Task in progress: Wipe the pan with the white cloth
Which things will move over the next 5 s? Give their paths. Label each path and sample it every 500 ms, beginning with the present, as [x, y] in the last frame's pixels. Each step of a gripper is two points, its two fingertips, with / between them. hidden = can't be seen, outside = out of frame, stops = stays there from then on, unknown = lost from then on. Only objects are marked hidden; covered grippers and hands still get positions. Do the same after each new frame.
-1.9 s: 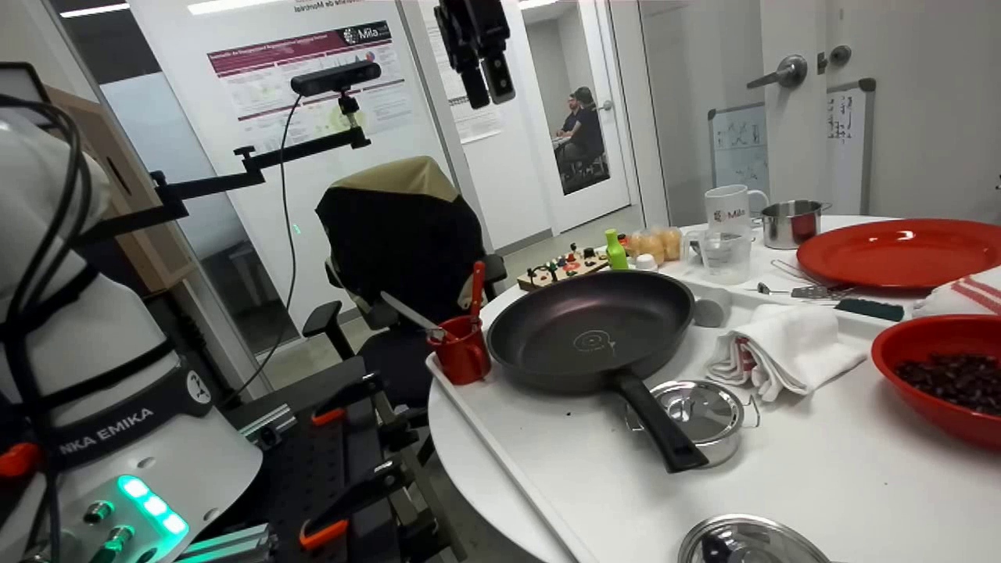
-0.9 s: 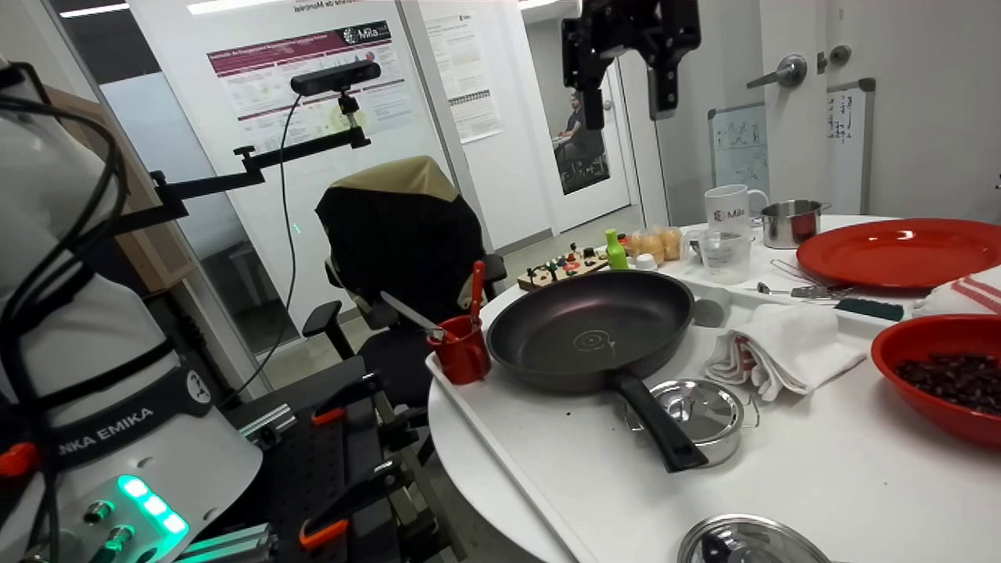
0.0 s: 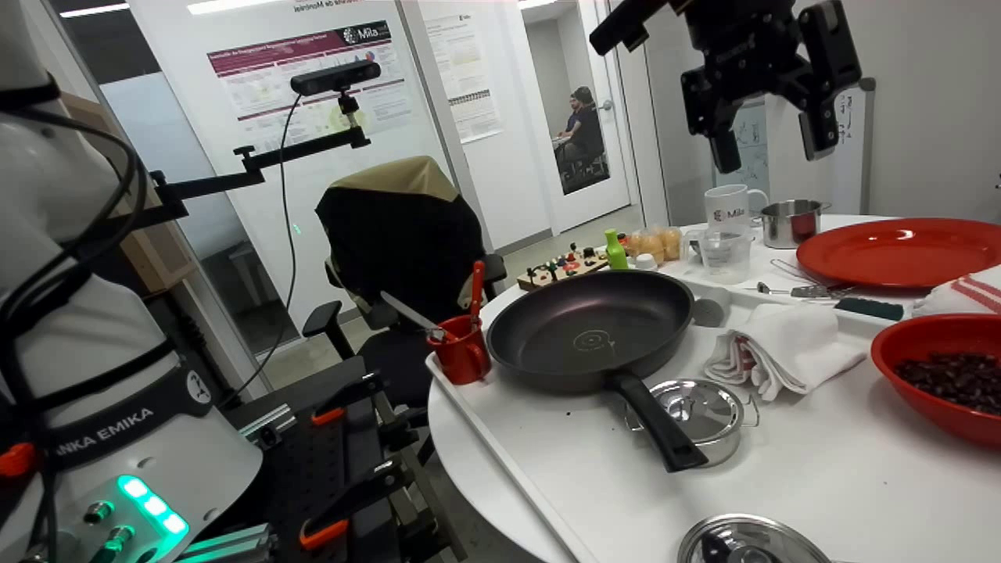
white cloth: [785, 350] [785, 350] [785, 350] [785, 350] [785, 350] [785, 350] [785, 352] [791, 354] [793, 345] [774, 269] [693, 237]
gripper: [824, 157]/[738, 172] [811, 227]/[732, 227] [812, 255]/[741, 248] [810, 262]/[737, 254] [827, 301]/[744, 292] [837, 316]/[756, 307] [832, 358]/[762, 345] [809, 359]/[784, 354] [804, 351]/[790, 349] [788, 277]/[775, 276] [708, 234]/[697, 234]

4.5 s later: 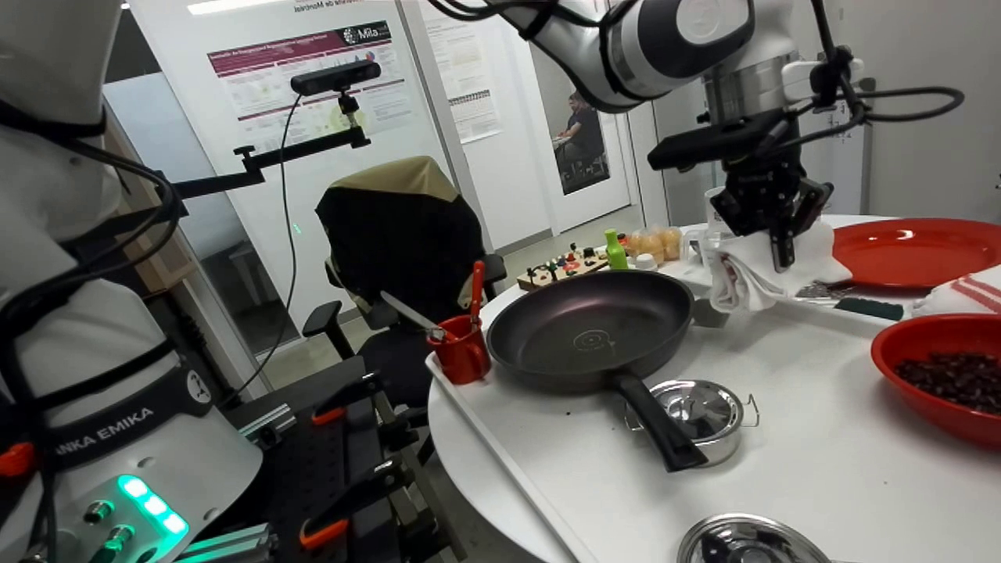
white cloth: [773, 263] [688, 235] [641, 263] [603, 293] [636, 304] [653, 310] [655, 313] [655, 314] [639, 327] [611, 334] [574, 333]
gripper: [784, 271]/[772, 270] [702, 235]/[691, 235] [629, 272]/[620, 271] [607, 295]/[599, 294] [638, 307]/[631, 305] [668, 311]/[660, 309] [671, 322]/[663, 319] [671, 323]/[663, 321] [652, 338]/[644, 336] [618, 339]/[611, 337] [582, 336]/[575, 334]

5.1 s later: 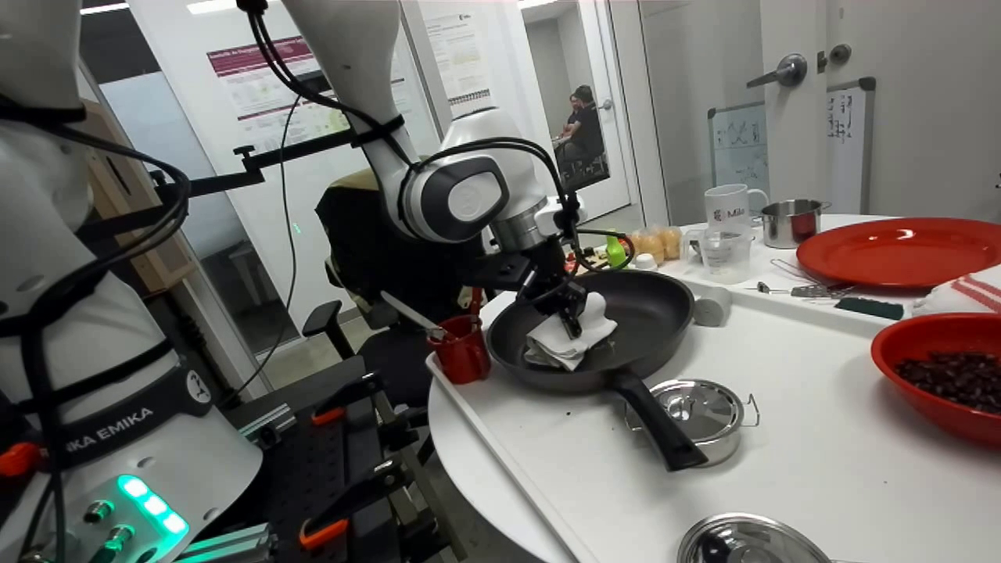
white cloth: [569, 333] [549, 332] [564, 340] [584, 344] [595, 340] [585, 329] [578, 323] [578, 321] [577, 319] [609, 316] [633, 318]
gripper: [576, 335]/[569, 334] [553, 334]/[546, 333] [568, 342]/[561, 341] [589, 354]/[581, 353] [598, 347]/[591, 345] [592, 330]/[585, 328] [575, 321]/[568, 320] [573, 321]/[566, 320] [580, 319]/[573, 318] [613, 316]/[607, 315] [639, 318]/[632, 316]

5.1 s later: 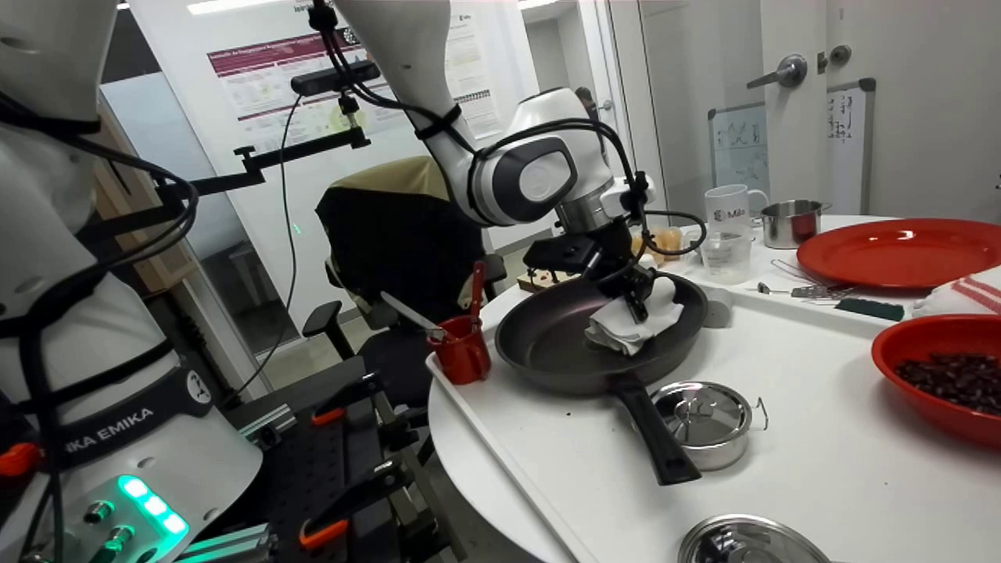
white cloth: [635, 319] [637, 330] [598, 339] [560, 334] [544, 326] [566, 318] [598, 310] [621, 312] [619, 326] [605, 331] [583, 331]
gripper: [641, 319]/[634, 318] [647, 336]/[639, 333] [604, 344]/[596, 342] [566, 336]/[558, 335] [547, 327]/[540, 327] [573, 320]/[566, 319] [601, 309]/[594, 309] [633, 313]/[626, 312] [635, 328]/[628, 327] [595, 346]/[587, 345] [562, 346]/[555, 345]

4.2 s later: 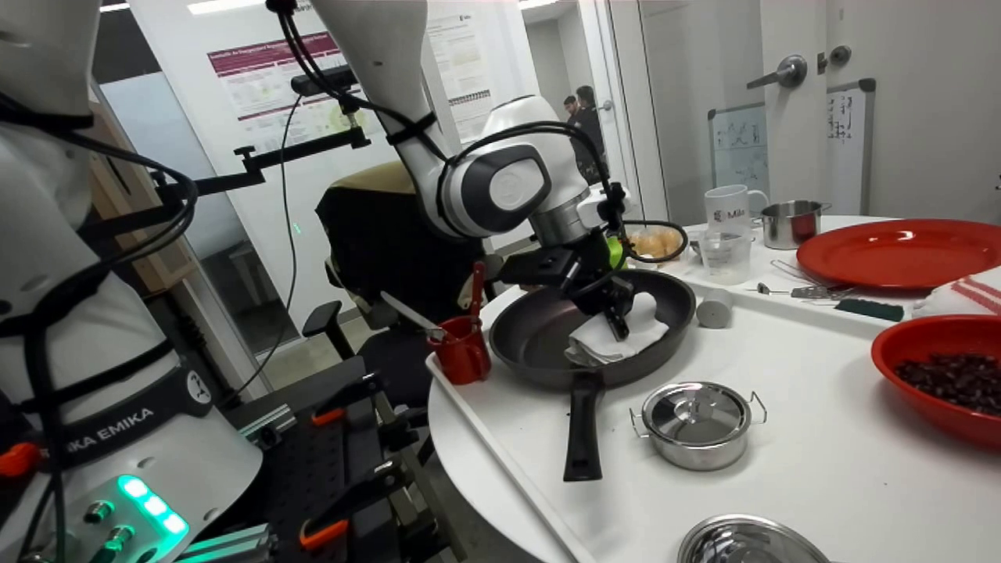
white cloth: [618, 332] [596, 331] [574, 330] [556, 330] [583, 323] [587, 319] [587, 319] [604, 299] [647, 268] [701, 268] [736, 301]
gripper: [623, 336]/[615, 334] [579, 349]/[571, 348] [555, 342]/[548, 341] [560, 329]/[553, 329] [592, 319]/[585, 319] [593, 317]/[585, 317] [591, 321]/[583, 321] [608, 302]/[601, 302] [647, 263]/[639, 263] [713, 258]/[703, 258] [743, 303]/[734, 301]

